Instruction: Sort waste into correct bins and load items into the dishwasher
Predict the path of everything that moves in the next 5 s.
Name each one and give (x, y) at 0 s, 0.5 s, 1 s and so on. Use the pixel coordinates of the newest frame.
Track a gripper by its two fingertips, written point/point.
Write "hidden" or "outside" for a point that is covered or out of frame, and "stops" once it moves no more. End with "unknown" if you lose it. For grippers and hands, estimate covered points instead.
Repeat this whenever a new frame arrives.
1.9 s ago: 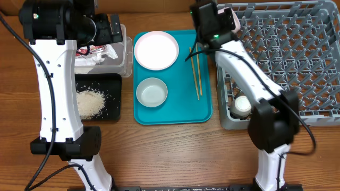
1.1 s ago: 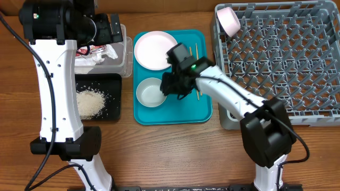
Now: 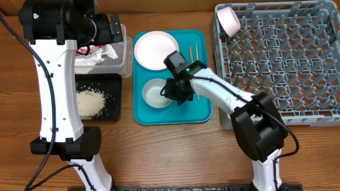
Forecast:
grey bowl: (157, 93) (214, 29) (231, 33) (248, 37) (255, 39) (254, 39) (249, 43) (239, 49) (234, 54) stops
robot's right gripper: (174, 97)/(174, 97) (243, 34)/(244, 34) (258, 32)/(258, 32) (263, 38)/(263, 38) (260, 40)/(260, 40) (262, 40)/(262, 40) (259, 43)/(260, 43) (241, 50)/(252, 45) (216, 57)/(234, 47) (164, 64)/(188, 57) (164, 53)/(179, 56)

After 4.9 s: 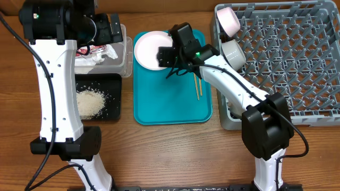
pink plate: (156, 50) (156, 50) (160, 55) (161, 61) (161, 68) (161, 49) (246, 28) (273, 18) (278, 19) (271, 25) (265, 31)
robot's right gripper: (159, 56)/(175, 58) (171, 56)/(181, 63) (179, 67)/(181, 69) (177, 76)/(185, 81) (183, 77)/(183, 77) (190, 48)/(190, 48) (287, 35)/(288, 35) (302, 22)/(302, 22) (299, 19)/(299, 19) (284, 29)/(284, 29) (264, 32)/(293, 30)

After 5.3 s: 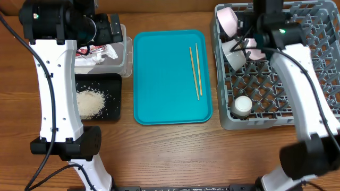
wooden chopstick: (199, 70) (199, 70) (199, 70) (198, 70) (198, 70) (198, 70) (204, 68) (214, 64) (224, 61) (238, 67) (249, 74)
wooden chopstick: (194, 73) (194, 73) (194, 73) (194, 73) (194, 73) (192, 74) (180, 76) (163, 80) (146, 84) (139, 85) (139, 85)
robot's right gripper: (242, 21)/(274, 22) (191, 47)/(205, 45) (189, 70)/(199, 69) (193, 77)/(201, 76) (195, 74)/(204, 73) (195, 63)/(203, 62) (197, 67)/(203, 67) (203, 78)/(203, 78) (211, 54)/(211, 54) (246, 66)/(246, 66) (253, 70)/(254, 70)

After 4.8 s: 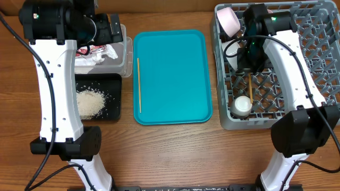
wooden chopstick: (249, 74) (251, 74) (249, 82) hidden (249, 82) stops
wooden chopstick: (139, 85) (139, 85) (139, 85) (139, 85) (139, 85) (139, 85) (144, 85) (147, 85) (155, 76) (168, 60) (218, 29)
robot's right gripper: (250, 71)/(250, 71) (249, 71)/(254, 70) (240, 65)/(252, 65) (163, 51)/(176, 51) (135, 82)/(147, 81) (139, 86)/(153, 84) (144, 86)/(151, 85) (149, 87)/(151, 87) (150, 89)/(150, 88) (173, 61)/(173, 61) (219, 29)/(219, 29)

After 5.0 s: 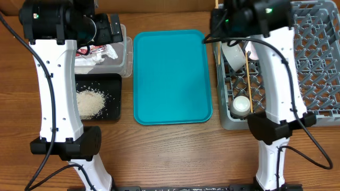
wooden chopstick: (218, 29) (238, 48) (243, 64) (245, 77) (241, 81) stops
robot's right gripper: (219, 29)/(219, 29) (240, 52)/(241, 52) (248, 73)/(249, 73) (248, 78)/(250, 78) (251, 77)/(258, 77) (237, 62)/(264, 63) (244, 76)/(276, 80) (269, 49)/(307, 50) (253, 94)/(285, 91) (243, 109)/(272, 105) (244, 108)/(272, 105)

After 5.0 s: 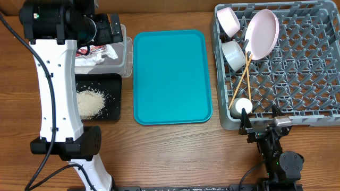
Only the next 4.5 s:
robot's left gripper: (90, 42)/(121, 35) (90, 42)/(121, 35) (83, 42)/(115, 36) (76, 55)/(110, 51) (86, 103)/(117, 101) (89, 112)/(118, 110) (90, 114)/(118, 111) (84, 108)/(114, 105) (89, 114)/(117, 111) (90, 114)/(118, 111)

